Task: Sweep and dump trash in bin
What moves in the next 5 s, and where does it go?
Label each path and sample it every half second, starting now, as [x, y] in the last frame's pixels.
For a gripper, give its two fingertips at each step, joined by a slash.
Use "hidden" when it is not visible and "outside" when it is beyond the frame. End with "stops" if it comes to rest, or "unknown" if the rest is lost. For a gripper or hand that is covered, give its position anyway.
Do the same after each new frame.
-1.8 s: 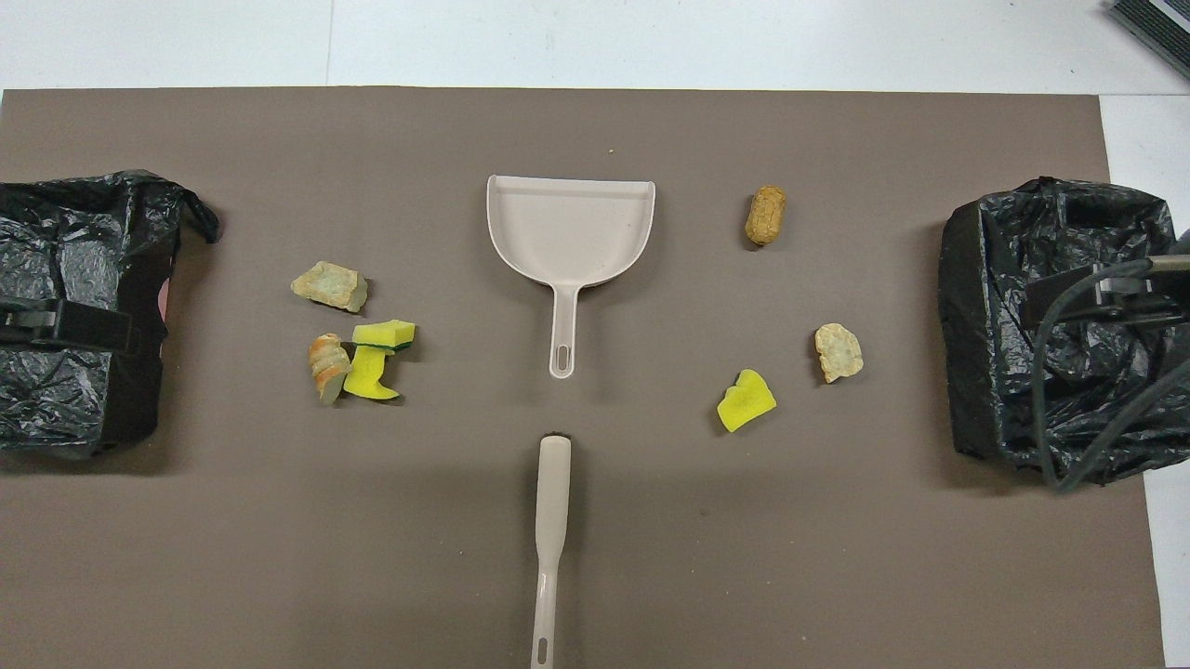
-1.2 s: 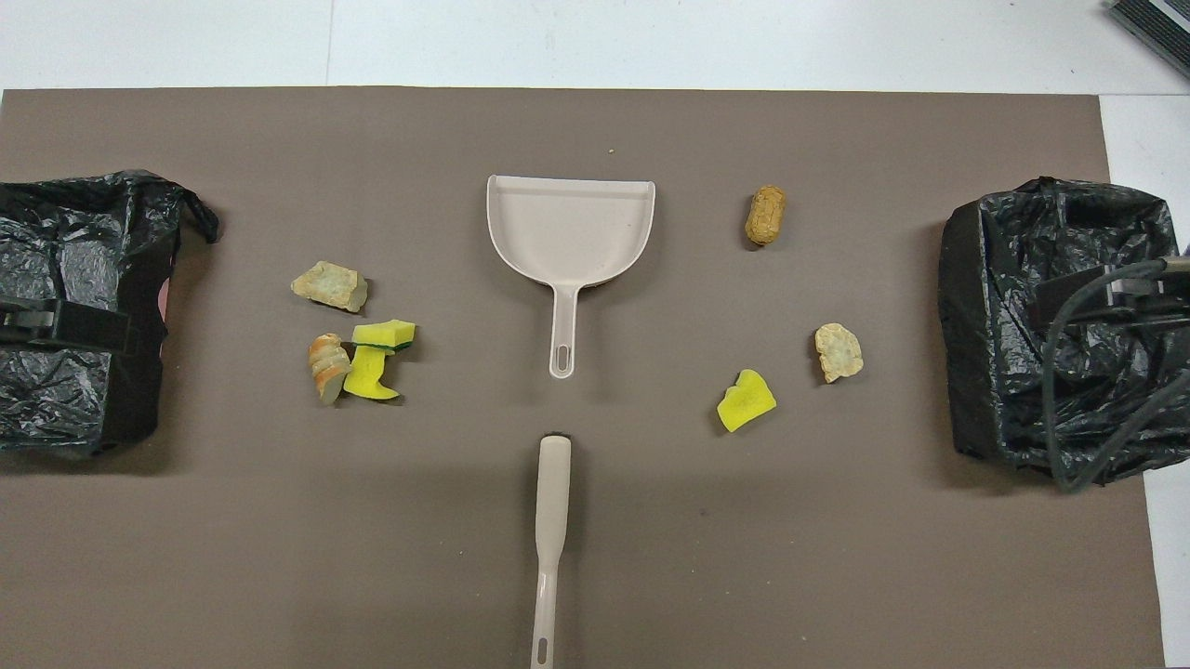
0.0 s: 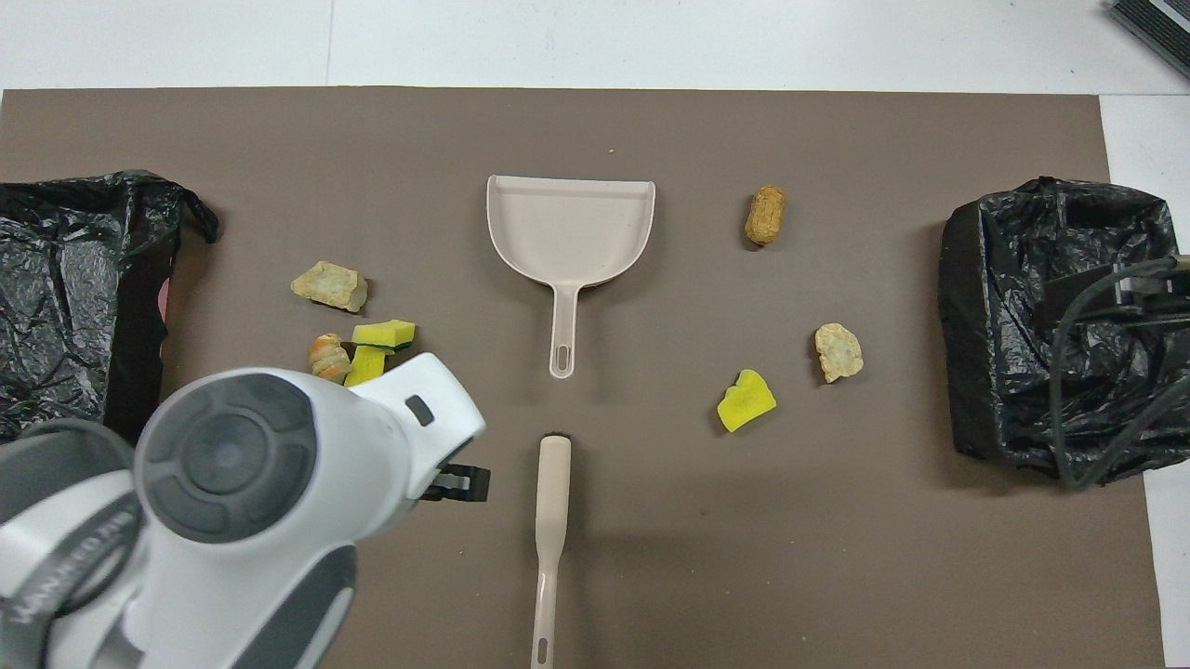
beige hand brush: [550, 546] [550, 546] [550, 546] [550, 545] [539, 534] [457, 487] [315, 394] [221, 322] [232, 308] [263, 327] [256, 316]
robot's left gripper: [457, 479]/[365, 467] [558, 554]/[480, 547] [575, 590]/[505, 580] [564, 593]/[521, 586] [548, 578]/[528, 575] [460, 534]/[438, 531] [304, 444]/[280, 442] [192, 367]/[168, 365] [230, 345]/[209, 341] [263, 379]/[243, 374] [246, 352]/[225, 348]

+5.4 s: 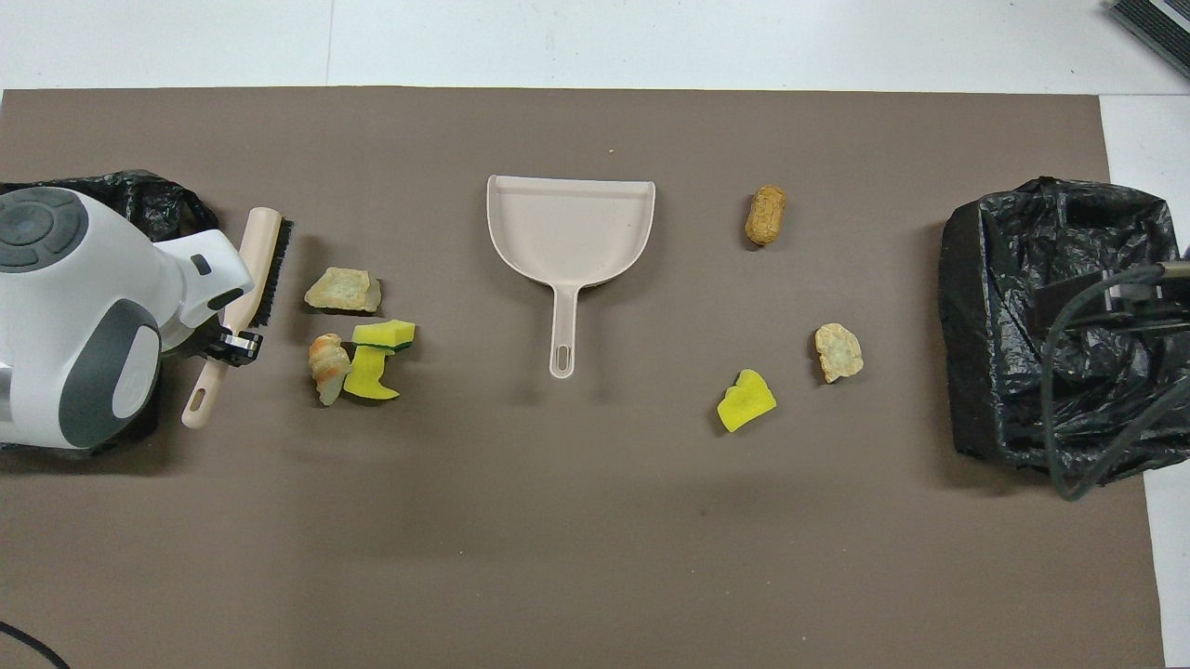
beige hand brush: [242, 312] [238, 314] [236, 318] [234, 321] [231, 325] [232, 329] [232, 329] [232, 329] [231, 329] [238, 350] [268, 373]
beige dustpan: [569, 253] [569, 253] [569, 253] [569, 253] [569, 253] [569, 253] [568, 251] [566, 248] [577, 230] [604, 228] [610, 255]
robot's left gripper: [233, 355]/[212, 350] [230, 357]/[209, 353] [227, 360]/[206, 355] [227, 363]/[207, 358] [221, 367]/[201, 363] [223, 371]/[202, 367] [222, 371]/[201, 367] [222, 370]/[201, 366] [221, 369]/[200, 367] [245, 397]/[225, 398] [270, 420]/[249, 422]
robot's right gripper: [1149, 323]/[1035, 322] [1089, 320]/[976, 316] [916, 282]/[817, 278] [751, 265]/[665, 258] [645, 291]/[570, 284] [606, 296]/[537, 291] [579, 308]/[518, 306] [572, 306]/[539, 303] [584, 285]/[560, 283] [660, 266]/[639, 277] [675, 272]/[664, 293]

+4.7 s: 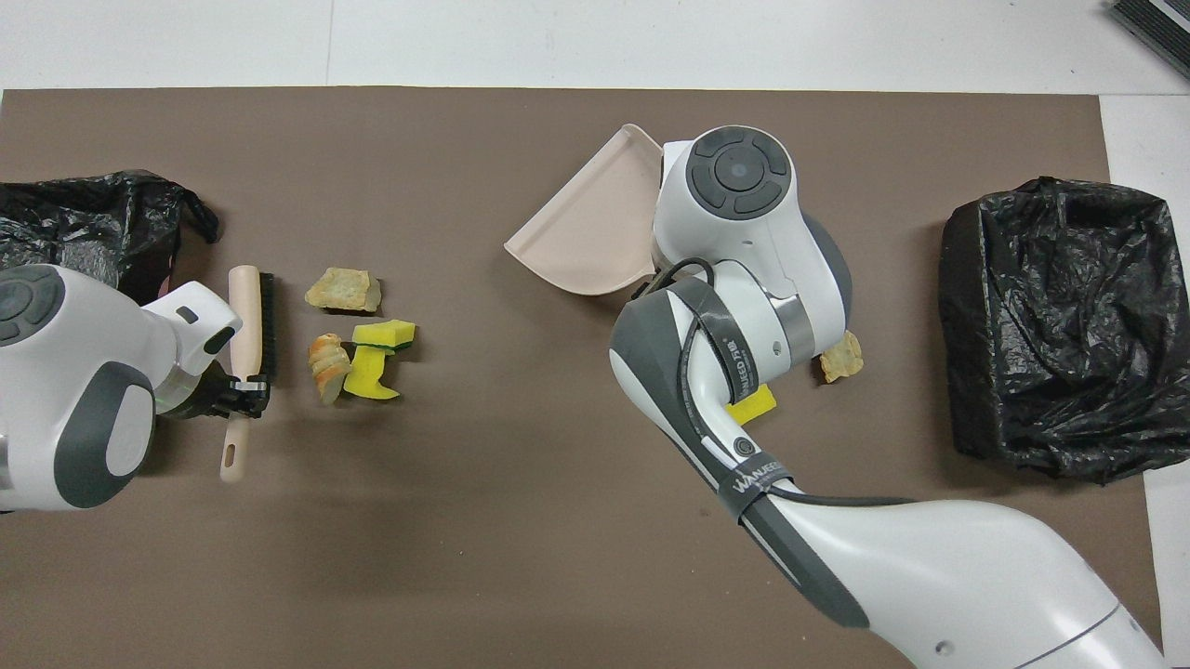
beige hand brush: [244, 366] [288, 379] [363, 384] [445, 385] [476, 388] [415, 340] [387, 294] [473, 341] [531, 360] [499, 355] [420, 421]
beige dustpan: [619, 236] [603, 270] [609, 304] [607, 308] [606, 308] [606, 308] [608, 310] [615, 312] stops
pale bread chunk: [344, 290] [344, 290] [396, 276] [450, 258] [449, 260] [448, 262] [452, 262] [530, 284] [578, 286] stops
striped croissant piece: [329, 366] [333, 366] [406, 370] [483, 368] [521, 370] [534, 371] [534, 370] [539, 370] [577, 370] stops
yellow-green sponge piece: [383, 334] [383, 334] [432, 333] [502, 326] [525, 328] [523, 332] [513, 336] [522, 340] [567, 329] stops
L-shaped yellow sponge piece: [368, 375] [368, 375] [445, 375] [515, 372] [569, 357] [591, 349] [593, 353] [598, 355] [610, 353] stops
robot's left gripper: [252, 406]/[231, 408] [303, 416]/[283, 419] [378, 422]/[359, 425] [460, 421]/[442, 423] [523, 432]/[504, 432] [399, 375]/[378, 374] [390, 333]/[371, 331] [478, 378]/[459, 377] [549, 401]/[530, 402] [520, 391]/[501, 397] [433, 459]/[410, 463]
robot's right gripper: [679, 269]/[662, 285] [675, 278]/[668, 300] [679, 288]/[680, 311] [677, 285]/[679, 308] [676, 285]/[678, 308] [677, 285]/[678, 307] [677, 287]/[679, 309] [684, 292]/[686, 314] stops

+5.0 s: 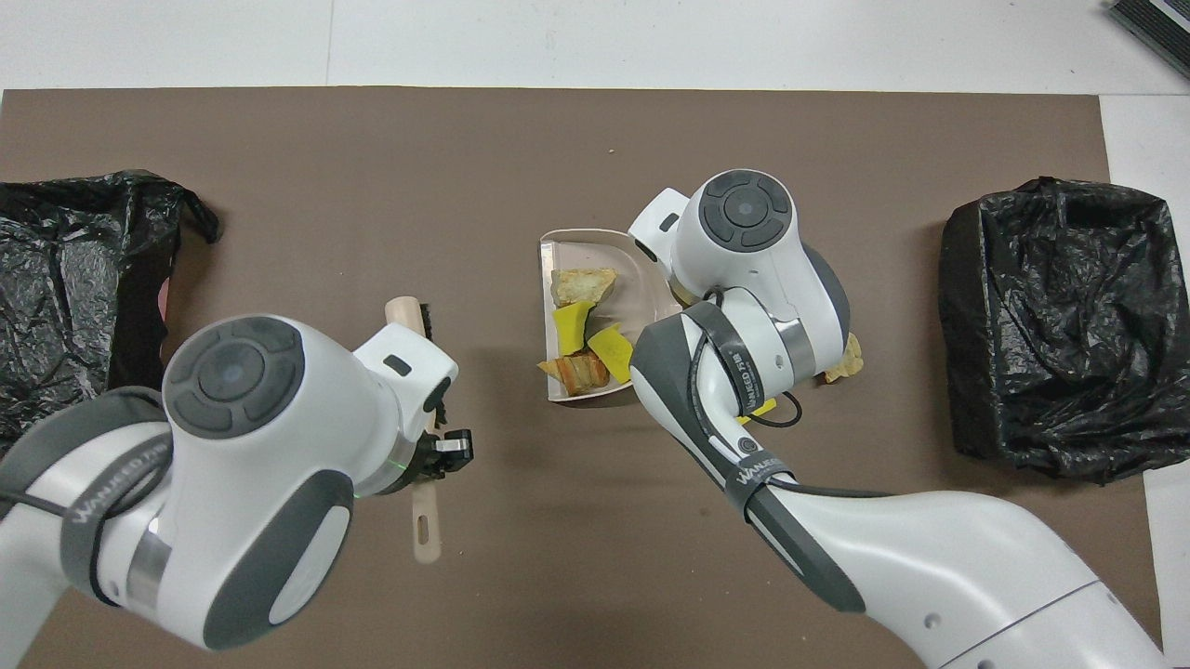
beige hand brush: [416, 424] [469, 512] [486, 507] stops
beige dustpan: [617, 312] [657, 278] [748, 237] [880, 226] [1042, 256] [1151, 304] [1163, 313] [1157, 299] [1168, 300] [1188, 295] [1188, 282]
pale bread chunk: [582, 286] [620, 250] [711, 205] [839, 188] [999, 217] [1115, 266] [1121, 278] [1100, 268] [1062, 272] stops
striped croissant piece: [576, 374] [609, 341] [690, 304] [813, 295] [972, 329] [1085, 374] [1094, 378] [1078, 363] [1049, 365] stops
yellow-green sponge piece: [571, 327] [607, 293] [696, 251] [826, 237] [986, 268] [1101, 315] [1098, 322] [1072, 310] [1043, 314] [1064, 322] [1064, 322]
L-shaped yellow sponge piece: [614, 353] [655, 323] [744, 288] [873, 282] [1036, 317] [1154, 363] [1159, 367] [1143, 355] [1108, 353] [1095, 367] [1078, 411]
robot's left gripper: [435, 463]/[412, 468] [483, 554]/[462, 555] [501, 543]/[481, 545] [508, 534]/[479, 538] [482, 460]/[412, 477] [388, 392]/[315, 410] [244, 353]/[160, 366] [174, 329]/[76, 338] [135, 342]/[28, 351] [125, 340]/[15, 349] [128, 348]/[17, 355]
robot's right gripper: [686, 292]/[688, 314] [727, 264]/[728, 287] [829, 229]/[828, 254] [967, 219]/[965, 246] [1146, 251]/[1144, 279] outside outside outside outside outside outside

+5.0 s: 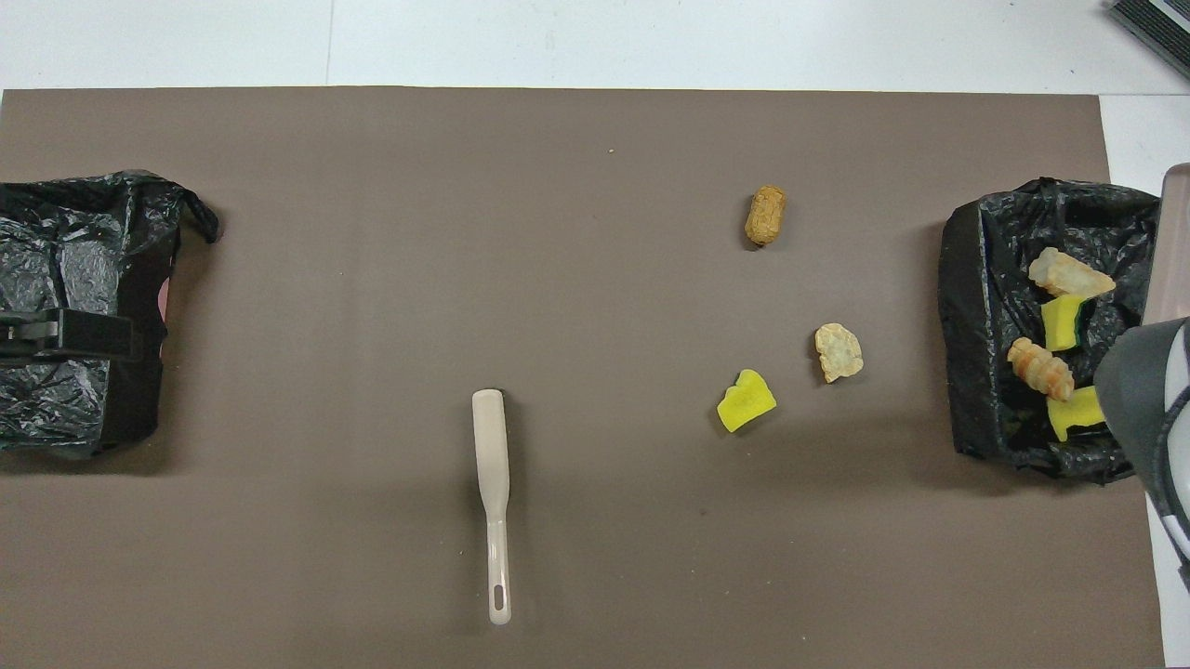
beige dustpan: [1188, 282] [1153, 264] [1024, 208] [895, 163] [775, 140] [647, 169] [566, 204] [536, 227] [515, 250] stops
striped croissant piece: [1041, 368] [1039, 376] [1029, 405] [1027, 414] stops
robot's right gripper: outside outside [1143, 232]/[1123, 259] [985, 213]/[959, 234] [806, 206]/[779, 217] [659, 233]/[634, 235] [565, 271]/[541, 271] [541, 286]/[517, 286] [524, 309]/[501, 310] [524, 311]/[502, 312] [528, 296]/[476, 297]

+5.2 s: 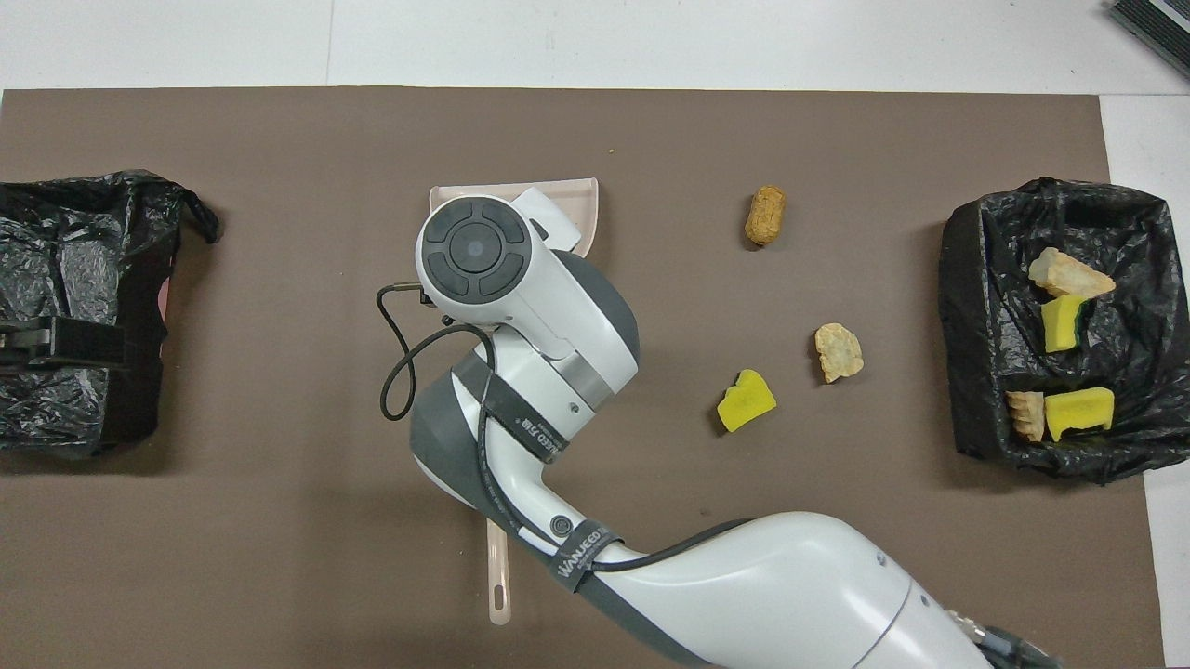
beige hand brush: [493, 502] hidden [493, 502] [493, 502] [493, 502] [490, 501] [507, 491] [518, 489] stops
beige dustpan: [515, 256] [515, 256] [515, 256] [515, 256] [515, 256] [515, 256] [515, 256] [514, 256] [511, 250] [498, 211] [457, 204]
robot's left gripper: [121, 354]/[10, 363] [118, 325]/[7, 333] [206, 249]/[107, 254] [359, 205]/[270, 212] [501, 248]/[424, 252] [543, 319]/[474, 321] [542, 318]/[474, 322] [541, 320]/[474, 324] [520, 321]/[494, 322] [485, 290]/[463, 284] [380, 276]/[362, 258]
robot's right gripper: [526, 301]/[462, 300] [508, 403]/[435, 400] [528, 497]/[457, 502] [531, 566]/[460, 576] [523, 584]/[459, 595] [510, 581]/[479, 586] [516, 567]/[497, 569] [528, 577]/[522, 577] [533, 569]/[520, 570] [543, 567]/[511, 568] [533, 558]/[511, 558]

